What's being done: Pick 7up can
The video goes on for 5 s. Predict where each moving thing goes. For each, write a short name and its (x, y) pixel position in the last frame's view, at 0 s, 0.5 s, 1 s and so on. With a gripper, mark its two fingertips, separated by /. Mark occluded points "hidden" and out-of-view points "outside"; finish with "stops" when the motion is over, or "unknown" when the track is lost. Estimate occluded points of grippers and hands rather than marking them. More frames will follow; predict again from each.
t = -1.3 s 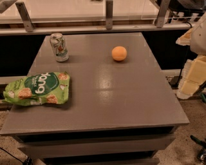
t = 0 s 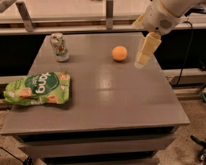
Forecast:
7up can: (59, 47) (59, 47) (59, 47) (59, 47) (59, 47) (59, 47) (59, 47) (59, 47) (58, 47) (57, 42) (56, 31)
robot gripper: (138, 66)/(133, 26) (110, 54)/(106, 19) (84, 46)/(86, 14) (81, 46)/(83, 14) (74, 46)/(76, 15) (68, 47)/(69, 19) (63, 48)/(64, 25) (58, 48)/(60, 31) (54, 48)/(56, 35) (54, 44)/(56, 30) (52, 34)/(55, 19)

